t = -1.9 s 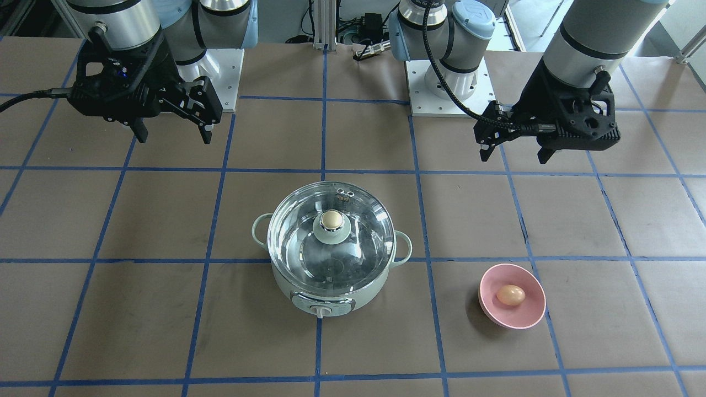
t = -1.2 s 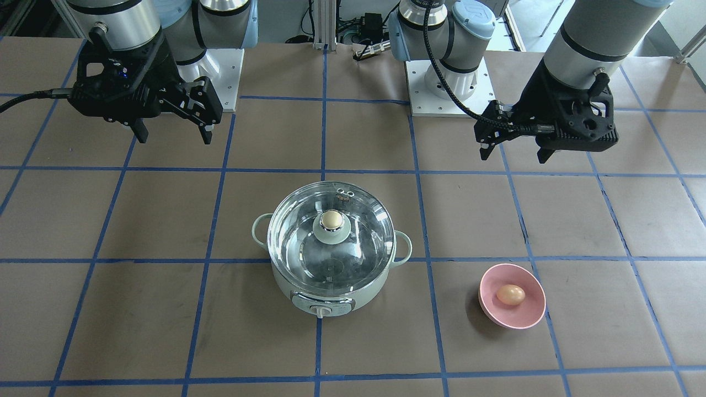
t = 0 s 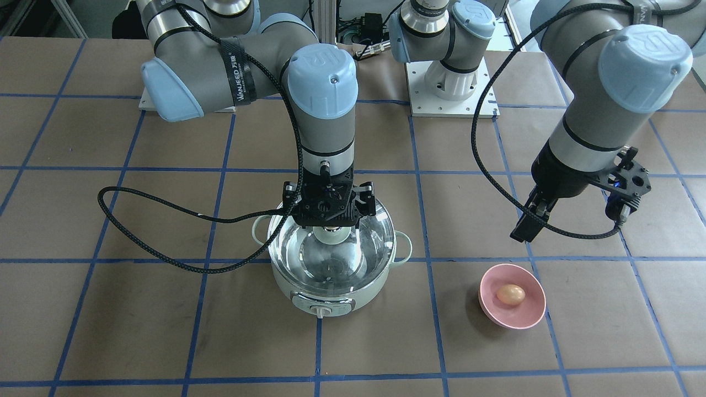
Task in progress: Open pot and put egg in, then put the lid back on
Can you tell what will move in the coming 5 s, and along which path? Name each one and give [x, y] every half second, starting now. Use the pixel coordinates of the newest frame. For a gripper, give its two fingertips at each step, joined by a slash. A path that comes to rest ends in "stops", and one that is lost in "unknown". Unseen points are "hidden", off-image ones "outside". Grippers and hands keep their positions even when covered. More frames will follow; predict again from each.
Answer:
glass lid with knob: [331, 236] [331, 236] [331, 236] [301, 215] [242, 174] [191, 157] [179, 153] stops
robot's left gripper: [534, 200]/[516, 236] [520, 217]/[522, 260] [511, 242]/[522, 285] [507, 263]/[521, 305] [511, 272]/[524, 308] [509, 275]/[520, 310] [506, 277]/[516, 311] [503, 277]/[513, 311] [502, 281]/[510, 309] [504, 288]/[510, 308] [505, 288]/[511, 308]
robot's right gripper: [352, 228]/[304, 226] [353, 232]/[310, 231] [345, 233]/[320, 232] [335, 213]/[308, 212] [255, 164]/[226, 162] [193, 144]/[162, 141] stops

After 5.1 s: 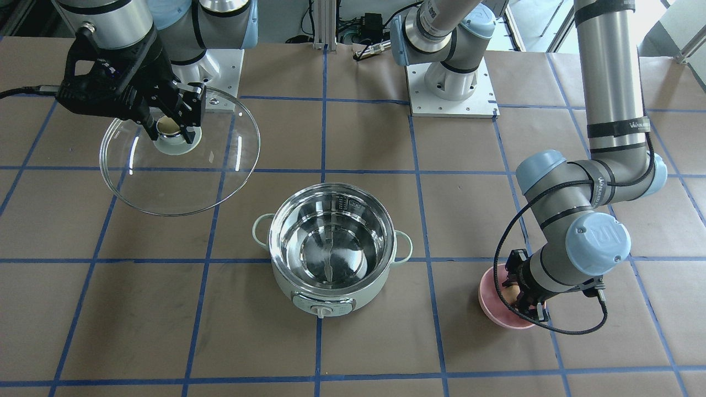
brown egg: [513, 292] [517, 284] [507, 277] [462, 265] [397, 248] [348, 236] [340, 239] [332, 242] [331, 245] [330, 249] [329, 252]
robot's left gripper: [507, 287]/[513, 307] [517, 282]/[524, 302] [492, 268]/[499, 289] [416, 246]/[421, 266] [356, 229]/[358, 248] [329, 232]/[329, 250] [329, 237]/[329, 256] [322, 236]/[322, 254] [323, 235]/[322, 253] [324, 233]/[324, 252] [323, 228]/[322, 253]

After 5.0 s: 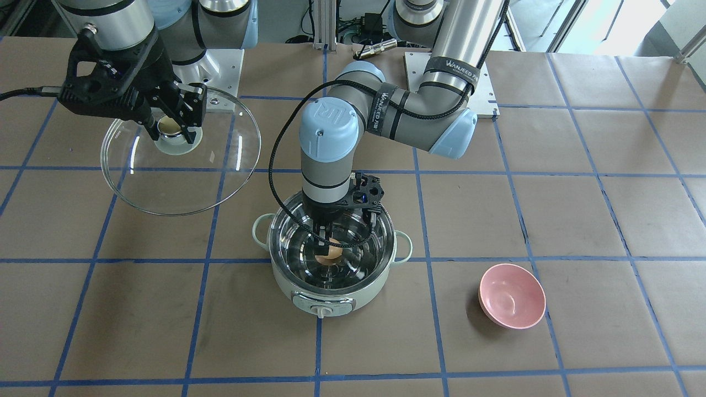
glass lid with knob: [181, 151] [182, 152] [206, 166] [251, 194] [296, 222] [321, 234] [328, 233] stops
robot's left gripper: [323, 228]/[322, 253] [347, 215]/[338, 240] [436, 206]/[419, 234] [536, 201]/[498, 229] [536, 194]/[488, 210] [500, 191]/[453, 200] [508, 190]/[456, 189] [514, 183]/[461, 181] stops
robot's right gripper: [191, 141]/[160, 138] [192, 141]/[161, 138] [197, 148]/[166, 145] [241, 189]/[212, 188] [308, 227]/[280, 226] [337, 226]/[311, 225] [340, 227]/[315, 226] [340, 228]/[315, 227] [341, 230]/[315, 230] [341, 234]/[316, 233] [346, 233]/[310, 232]

